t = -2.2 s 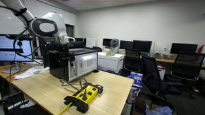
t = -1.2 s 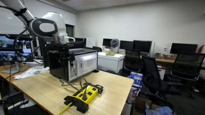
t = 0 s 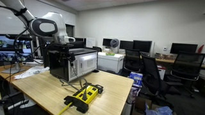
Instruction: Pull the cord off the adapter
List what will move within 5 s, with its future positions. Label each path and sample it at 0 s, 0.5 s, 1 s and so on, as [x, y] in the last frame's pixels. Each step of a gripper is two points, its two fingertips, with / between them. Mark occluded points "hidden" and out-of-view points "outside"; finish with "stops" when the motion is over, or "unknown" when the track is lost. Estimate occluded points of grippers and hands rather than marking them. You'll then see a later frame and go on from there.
gripper: [72, 66]/[63, 65] [73, 67]/[65, 65] [78, 66]/[70, 64] [84, 67]/[75, 64] [91, 69]/[82, 66] [97, 74]/[87, 69] [97, 82]/[88, 76] [98, 87]/[88, 80] [95, 91]/[85, 84] [92, 96]/[82, 89] [91, 96]/[81, 89]

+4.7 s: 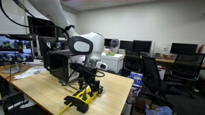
gripper: [91, 96]/[81, 89] [91, 96]/[81, 90] [92, 97]/[82, 90] [94, 100]/[84, 93] [92, 100]/[83, 93] [89, 99]/[85, 96] [87, 96]/[87, 96] [88, 97]/[85, 95] [89, 99]/[81, 94] [87, 99]/[82, 95] [86, 98]/[83, 96]

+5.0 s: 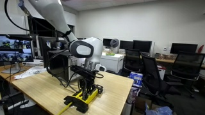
grey power cord plug: [85, 96] [84, 95] [84, 94] [84, 94] [84, 88] [86, 84] [88, 83] [91, 81] [97, 75] [94, 83] [95, 86]
gripper: [86, 98]/[83, 96] [86, 98]/[83, 96] [86, 97]/[83, 95] [86, 96]/[83, 94] [86, 90]/[83, 89] [87, 87]/[84, 85] [86, 86]/[84, 84] [90, 84]/[87, 83] [99, 72]/[97, 72] [103, 48]/[98, 48] [105, 43]/[96, 43]

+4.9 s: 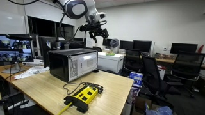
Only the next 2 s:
gripper: [106, 43]/[97, 43] [95, 47]/[85, 45] [78, 48]/[68, 47] [72, 48]/[62, 48] [71, 51]/[61, 51]

